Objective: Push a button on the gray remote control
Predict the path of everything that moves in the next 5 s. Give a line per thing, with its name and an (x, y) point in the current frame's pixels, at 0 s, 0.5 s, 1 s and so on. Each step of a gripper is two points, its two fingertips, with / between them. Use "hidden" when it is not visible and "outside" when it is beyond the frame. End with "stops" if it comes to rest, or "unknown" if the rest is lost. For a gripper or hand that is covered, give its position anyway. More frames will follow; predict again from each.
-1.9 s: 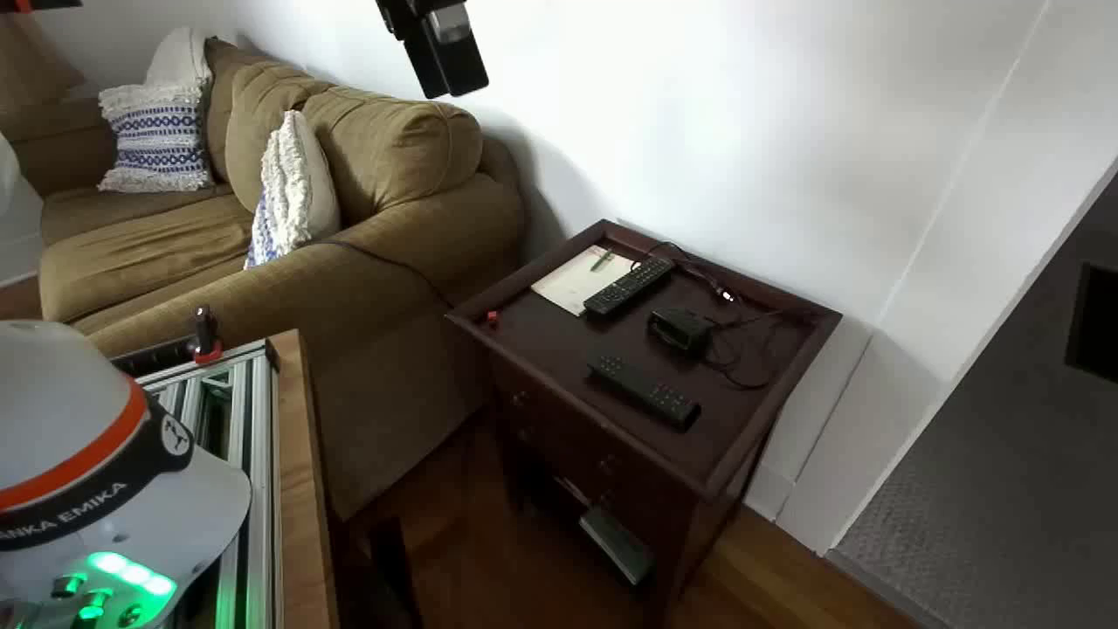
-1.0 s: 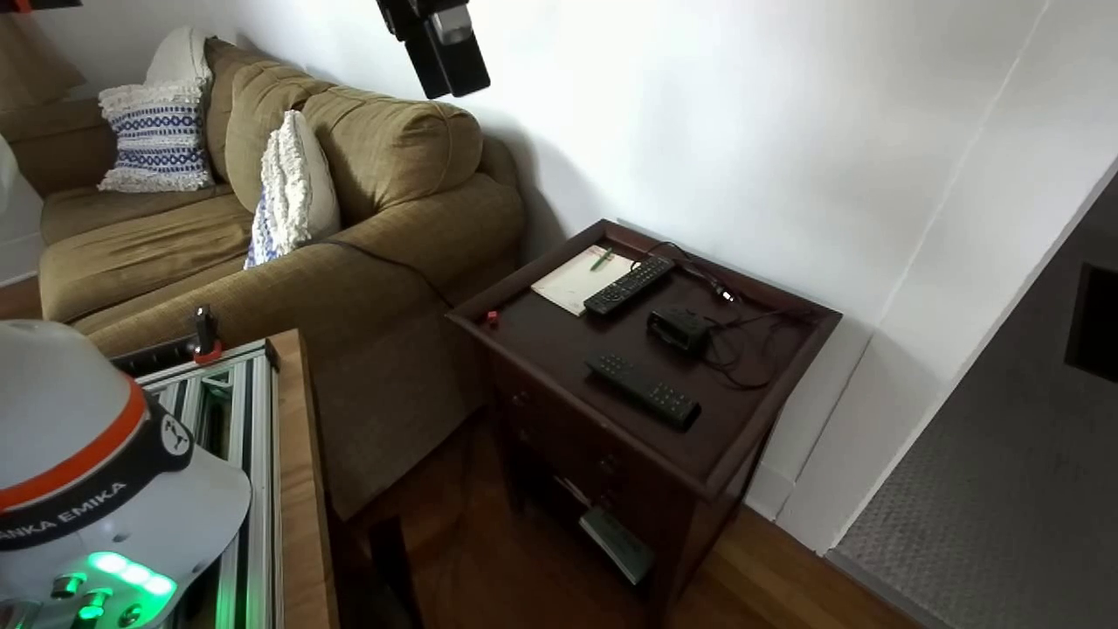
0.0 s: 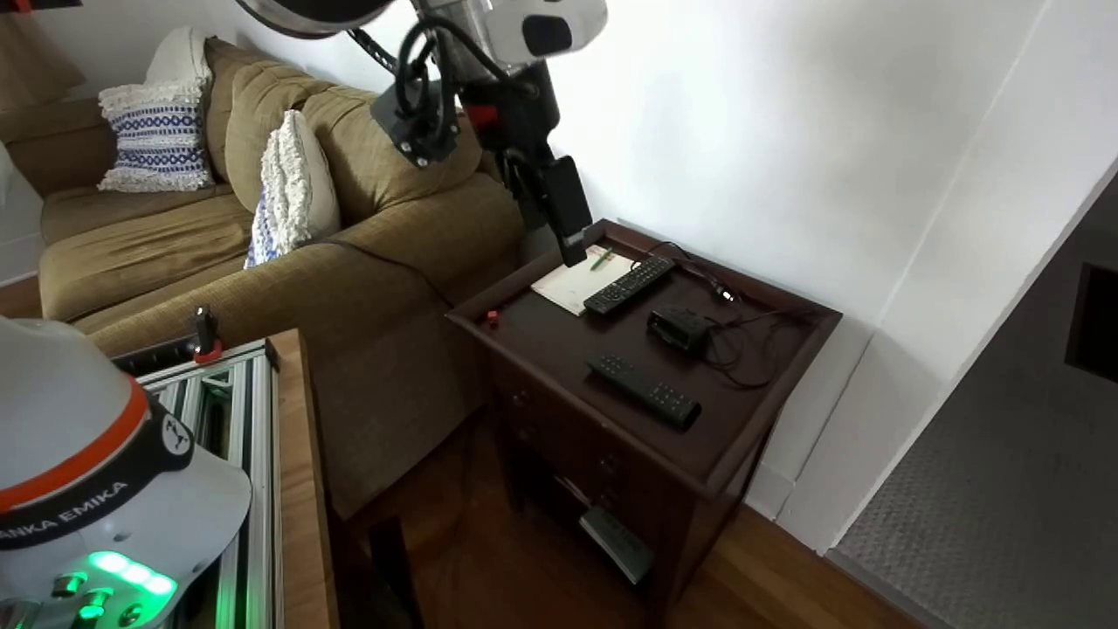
gripper: (577, 261)/(540, 231) (595, 322)/(566, 282) (619, 354)/(602, 314) (622, 359)/(607, 319) (622, 359)/(608, 319) (621, 367)/(615, 324) (652, 381)/(652, 346) (672, 391)/(672, 384) (666, 391)/(666, 391) (675, 397)/(675, 397) (679, 397)/(679, 397)

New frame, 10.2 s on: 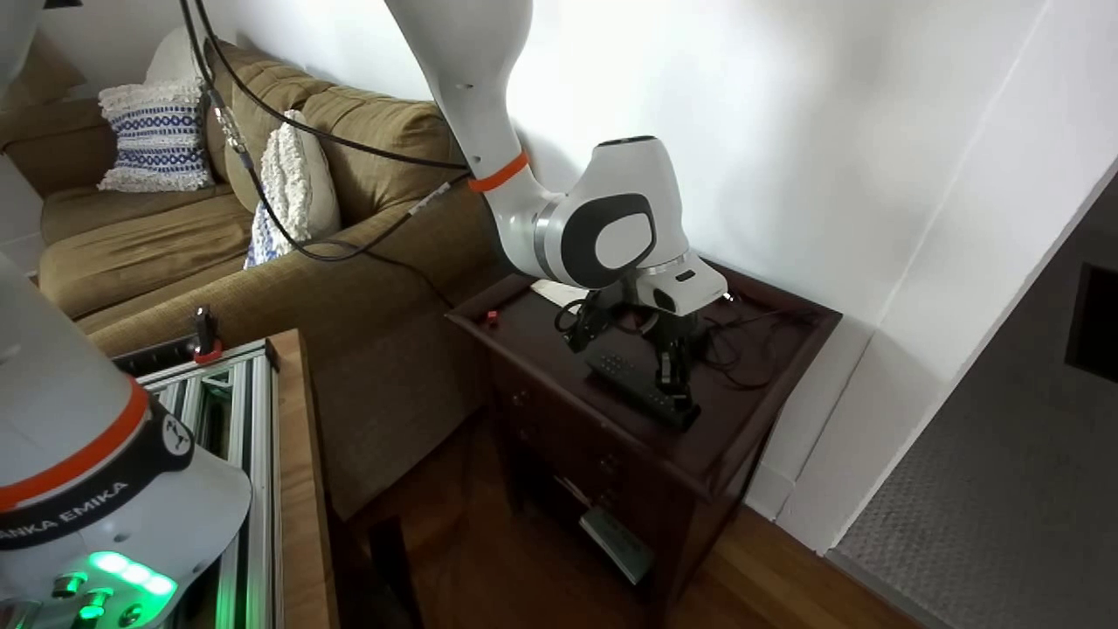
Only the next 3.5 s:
gripper: (684, 405)/(684, 404) (684, 405)/(684, 404) (684, 405)/(684, 404) (683, 400)/(683, 400) (685, 372)/(686, 362) (651, 336)/(651, 303) (614, 320)/(613, 275) unknown

